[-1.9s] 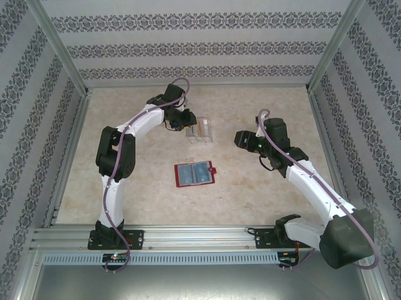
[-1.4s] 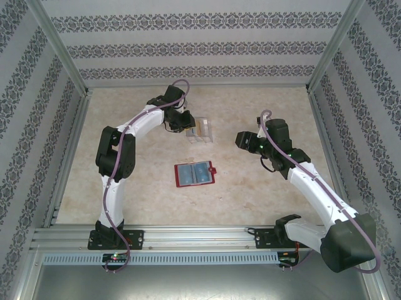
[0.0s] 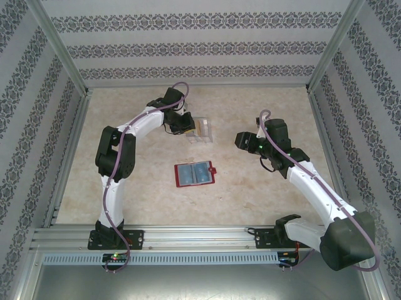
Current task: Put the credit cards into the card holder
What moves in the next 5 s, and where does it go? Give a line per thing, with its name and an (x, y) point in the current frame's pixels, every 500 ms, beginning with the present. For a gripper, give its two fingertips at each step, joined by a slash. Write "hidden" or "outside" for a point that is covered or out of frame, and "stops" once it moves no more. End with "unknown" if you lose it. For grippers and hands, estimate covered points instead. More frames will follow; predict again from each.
blue card with dark stripe: (193, 129) (193, 129) (193, 129) (193, 123) (194, 116) (198, 122) (201, 130) (202, 138) (202, 150) (198, 173) (198, 172)
robot's left gripper: (192, 130)/(193, 129) (192, 130)/(193, 129) (192, 130)/(192, 130) (189, 125)/(190, 125) (186, 117)/(186, 117) (193, 130)/(193, 130) (194, 132)/(194, 132) (193, 135)/(193, 135) (165, 156)/(183, 150) (141, 175)/(162, 171) (149, 178)/(169, 175)
robot's right gripper: (238, 138)/(248, 141) (238, 138)/(248, 141) (237, 139)/(247, 141) (238, 138)/(248, 141) (242, 129)/(252, 132) (217, 129)/(223, 134) (205, 130)/(207, 135) (205, 129)/(205, 130) (207, 149)/(207, 149) (201, 172)/(201, 172) (201, 170)/(201, 170)

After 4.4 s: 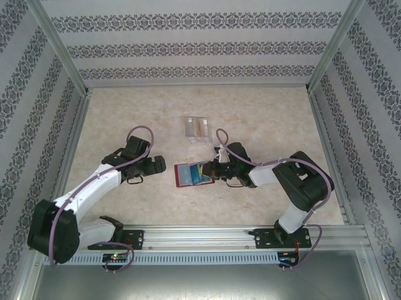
red card holder: (195, 174) (195, 174) (195, 173) (195, 174) (193, 176) (190, 176) (188, 176) stops
blue card with dark stripe: (198, 173) (198, 172) (198, 172) (197, 173) (194, 175) (190, 175) (185, 175) (180, 176) (182, 176) (181, 177) (178, 177)
robot's left gripper: (140, 170)/(161, 166) (147, 177)/(168, 174) (155, 180)/(172, 178) (158, 178)/(173, 177) (158, 178)/(167, 177) (161, 177)/(167, 177) stops
robot's right gripper: (200, 171)/(200, 171) (201, 170)/(201, 170) (199, 169)/(199, 169) (200, 172)/(200, 172) (197, 173)/(197, 173) (193, 174)/(193, 174) (189, 172)/(189, 172) (182, 173)/(184, 174) (186, 174)/(189, 176) (188, 177)/(189, 177) (182, 178)/(182, 178)

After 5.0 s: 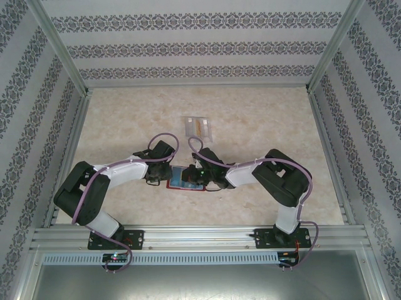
robot's right gripper: (182, 178)/(182, 178) (185, 176)/(188, 177) (183, 176)/(186, 177) (182, 176)/(184, 176) (182, 176)/(185, 176) (190, 175)/(196, 176) (196, 181)/(204, 183) (194, 180)/(202, 182) (188, 178)/(197, 180) (196, 180)/(205, 183) (194, 180)/(203, 182)

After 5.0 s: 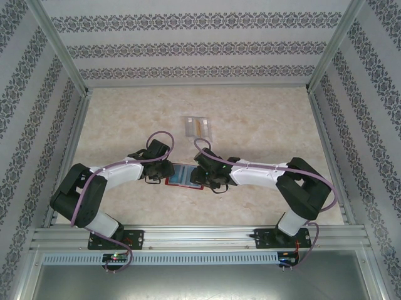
robot's left gripper: (165, 174)/(172, 172) (166, 174)/(172, 172) (166, 174)/(172, 172) (166, 173)/(172, 172) (166, 173)/(171, 170) (156, 168)/(163, 162) (155, 172)/(162, 166) (157, 176)/(164, 170) stops
robot's right gripper: (194, 180)/(203, 182) (193, 179)/(202, 182) (191, 179)/(199, 181) (190, 175)/(197, 177) (185, 170)/(192, 172) (173, 171)/(181, 173) (184, 173)/(194, 175) (193, 181)/(202, 184) stops

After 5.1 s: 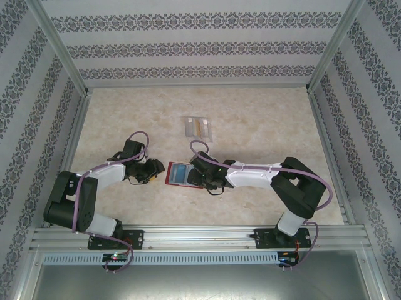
robot's left gripper: (157, 176)/(164, 171) (157, 176)/(164, 171) (157, 176)/(164, 171) (157, 175)/(164, 169) (158, 173)/(166, 167) (158, 172)/(166, 167) (158, 172)/(166, 167) (150, 167)/(159, 160) (151, 160)/(160, 154) (169, 135)/(179, 130) (190, 132)/(200, 128)
robot's right gripper: (192, 179)/(201, 182) (185, 178)/(193, 180) (170, 171)/(178, 173) (159, 161)/(167, 162) (189, 176)/(198, 179) (191, 180)/(201, 184) (186, 177)/(196, 181) (170, 165)/(179, 168) (185, 142)/(193, 146) (215, 129)/(223, 133) (226, 136)/(236, 139)

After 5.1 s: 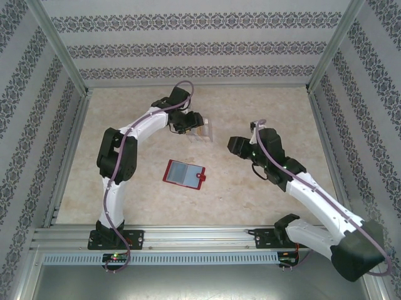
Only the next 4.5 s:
blue card with white lettering: (198, 128) (198, 128) (198, 128) (200, 127) (200, 125) (198, 124) (198, 127) (198, 132) (199, 134) (201, 136)
robot's left gripper: (190, 129)/(200, 125) (195, 127)/(203, 125) (197, 128)/(203, 125) (200, 127)/(205, 124) (199, 126)/(199, 126) (197, 125)/(197, 125) (194, 118)/(194, 118) (191, 129)/(191, 129) (194, 134)/(194, 134) (195, 135)/(195, 135)
robot's right gripper: (230, 140)/(240, 142) (236, 144)/(245, 146) (235, 145)/(245, 147) (235, 145)/(245, 148) (234, 146)/(244, 148) (234, 146)/(244, 148) (234, 145)/(245, 149) (223, 133)/(228, 141) (209, 136)/(213, 144) (204, 135)/(206, 141)

